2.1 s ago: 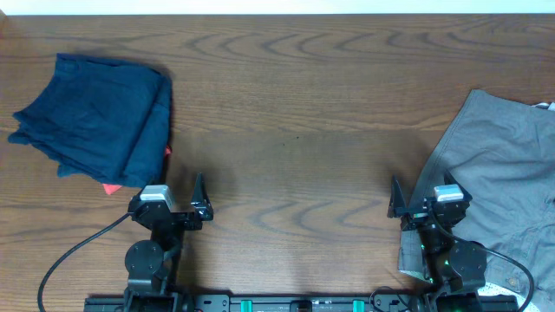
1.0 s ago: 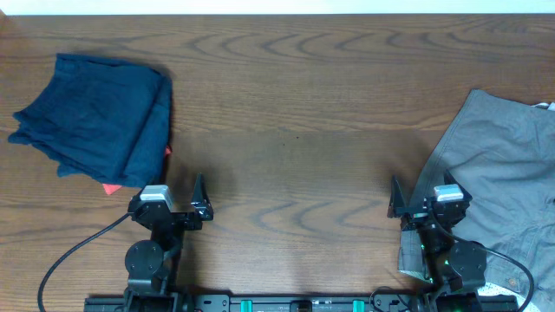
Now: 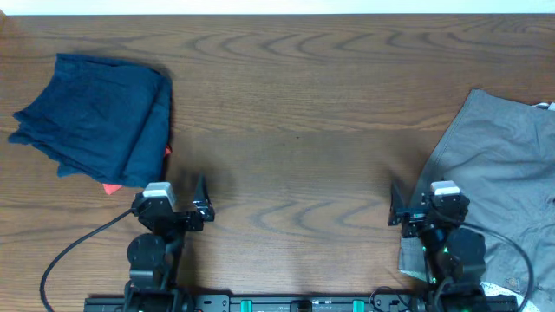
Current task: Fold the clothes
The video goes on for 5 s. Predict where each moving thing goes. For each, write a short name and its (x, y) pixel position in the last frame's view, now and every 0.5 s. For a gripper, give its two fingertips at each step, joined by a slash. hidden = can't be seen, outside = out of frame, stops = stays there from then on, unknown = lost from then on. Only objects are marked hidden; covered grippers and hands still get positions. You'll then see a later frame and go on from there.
grey shorts: (498, 199) (498, 199) (498, 199) (465, 181) (433, 162) (401, 143) (401, 143) (401, 143) (398, 141) (384, 133) (340, 124)
robot's left gripper: (160, 181)/(203, 179) (160, 171)/(204, 166) (173, 173)/(215, 169) (173, 172)/(215, 168) (171, 144)/(214, 141) (174, 145)/(215, 139) (234, 155)/(269, 152) (266, 165)/(291, 161) (286, 164)/(288, 164) (258, 124)/(259, 124) (221, 139)/(254, 125)
robot's right gripper: (394, 187)/(440, 183) (409, 196)/(456, 203) (410, 207)/(446, 218) (423, 217)/(424, 217) (351, 129)/(354, 129) (352, 149)/(386, 153) (408, 176)/(448, 190) (408, 179)/(448, 193) (408, 180)/(447, 194) (409, 181)/(449, 197) (418, 162)/(453, 183)

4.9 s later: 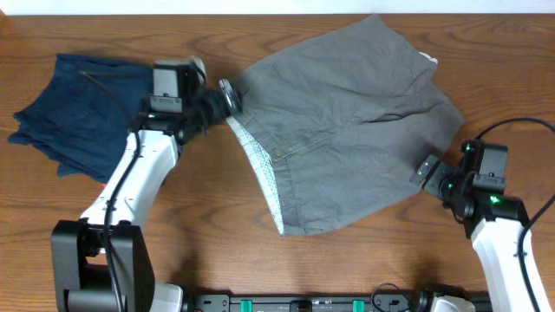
grey shorts: (340, 124) (340, 124) (340, 124) (340, 124) (340, 124) (339, 126) (340, 130) (341, 134) (342, 139) stops
robot's left gripper: (211, 113)/(244, 100) (262, 182)/(298, 177) (278, 199)/(304, 193) (287, 206)/(308, 201) (277, 199)/(297, 194) (277, 196)/(277, 196) (229, 174)/(230, 174) (237, 216)/(263, 202) (260, 234)/(280, 213) (257, 244)/(273, 227) (262, 248)/(278, 228)
robot's right gripper: (419, 167)/(455, 188) (445, 134)/(469, 155) (441, 129)/(461, 147) (443, 132)/(459, 146) (443, 132)/(459, 147) (450, 149)/(450, 149) (462, 192)/(467, 197) (466, 190)/(484, 210) (459, 187)/(476, 207) stops

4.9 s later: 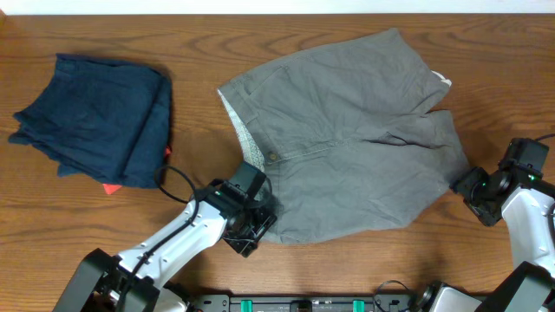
grey shorts: (341, 140) (339, 138) (335, 137) (333, 137) (337, 143) (338, 140) (337, 138) (334, 135) (332, 131) (331, 127) (326, 122)
robot's left gripper: (258, 247)/(274, 228) (267, 232)/(268, 231) (239, 214)/(240, 213) (237, 214)/(238, 213) (227, 203)/(228, 202) (219, 183)/(220, 183) (223, 175)/(224, 174) stops
robot's right gripper: (457, 187)/(477, 208) (456, 187)/(477, 208) (440, 187)/(459, 209) (428, 181)/(431, 185) (446, 193)/(446, 193) (449, 182)/(470, 198) (396, 219)/(416, 230) (391, 174)/(412, 187) (385, 189)/(406, 204) (382, 185)/(399, 196) (377, 168)/(383, 171)

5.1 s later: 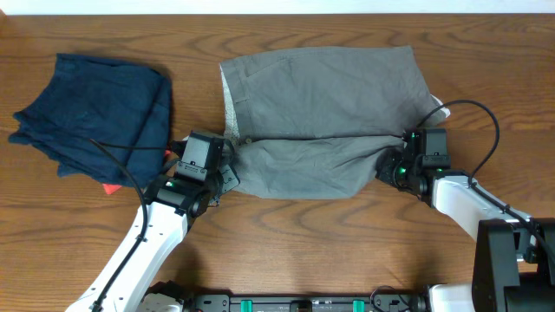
grey shorts: (325, 120) (325, 129) (312, 133) (316, 116) (314, 114) (313, 115) (319, 121) (327, 132) (334, 144) stops
robot's left gripper: (223, 175)/(224, 175) (217, 189)/(218, 189) (212, 188)/(213, 188) (202, 134)/(203, 134) (200, 108)/(202, 107) (188, 143)/(216, 121) (200, 154)/(228, 132) (222, 202)/(241, 188) (218, 152)/(238, 144) (214, 140)/(245, 128) (220, 135)/(249, 125)
robot's right gripper: (380, 170)/(381, 170) (404, 200)/(404, 200) (435, 170)/(435, 170) (424, 78)/(424, 78) (390, 58)/(392, 59) (367, 92)/(401, 100) (380, 132)/(401, 136) (396, 181)/(423, 187) (385, 121)/(389, 121) (329, 121)/(335, 121) (331, 116)/(339, 116)

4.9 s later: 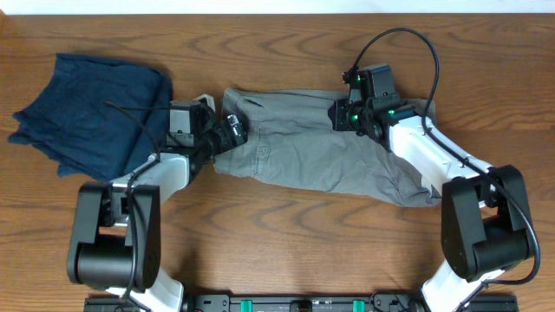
grey shorts: (333, 144) (337, 145) (330, 142) (313, 140) (310, 143) (316, 145) (318, 145) (314, 151) (313, 157) (325, 157) (337, 157)
robot's left gripper: (218, 136)/(248, 125) (243, 138)/(245, 137) (230, 120)/(231, 120) (229, 100)/(229, 100) (268, 112)/(268, 112) (274, 114)/(274, 114) (297, 120)/(298, 120) (335, 133)/(336, 133) (304, 118)/(321, 117) (259, 118)/(279, 114) (268, 153)/(281, 149)
robot's right gripper: (330, 113)/(339, 113) (334, 128)/(343, 129) (349, 145)/(356, 146) (321, 158)/(327, 158) (272, 169)/(278, 168) (341, 145)/(350, 146) (373, 162)/(380, 162) (353, 171)/(362, 170) (381, 147)/(395, 150) (329, 141)/(342, 141) (351, 191)/(363, 191)

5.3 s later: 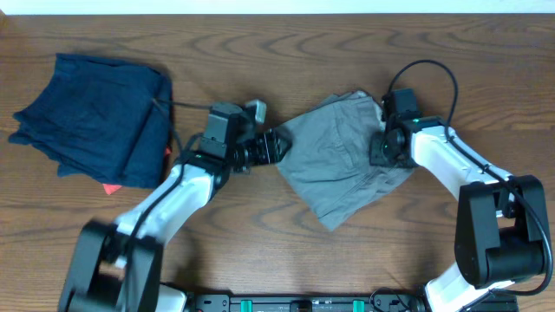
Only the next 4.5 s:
grey shorts: (344, 157) (340, 157) (337, 157) (338, 158) (340, 159) (340, 159) (340, 159) (341, 160) (305, 129) (202, 85)
robot's left gripper: (276, 144)/(292, 142) (257, 108)/(283, 106) (263, 143)/(286, 141) (278, 186)/(292, 182) (281, 121)/(311, 131) (303, 115)/(335, 125) (289, 126)/(314, 134) (305, 136)/(324, 142) (308, 137)/(309, 137) (154, 53)/(155, 53)
robot's right gripper: (375, 156)/(393, 158) (364, 148)/(385, 150) (359, 153)/(380, 154) (358, 127)/(389, 123) (360, 132)/(393, 128) (381, 127)/(416, 126) (393, 138)/(409, 138) (392, 140)/(408, 141) stops

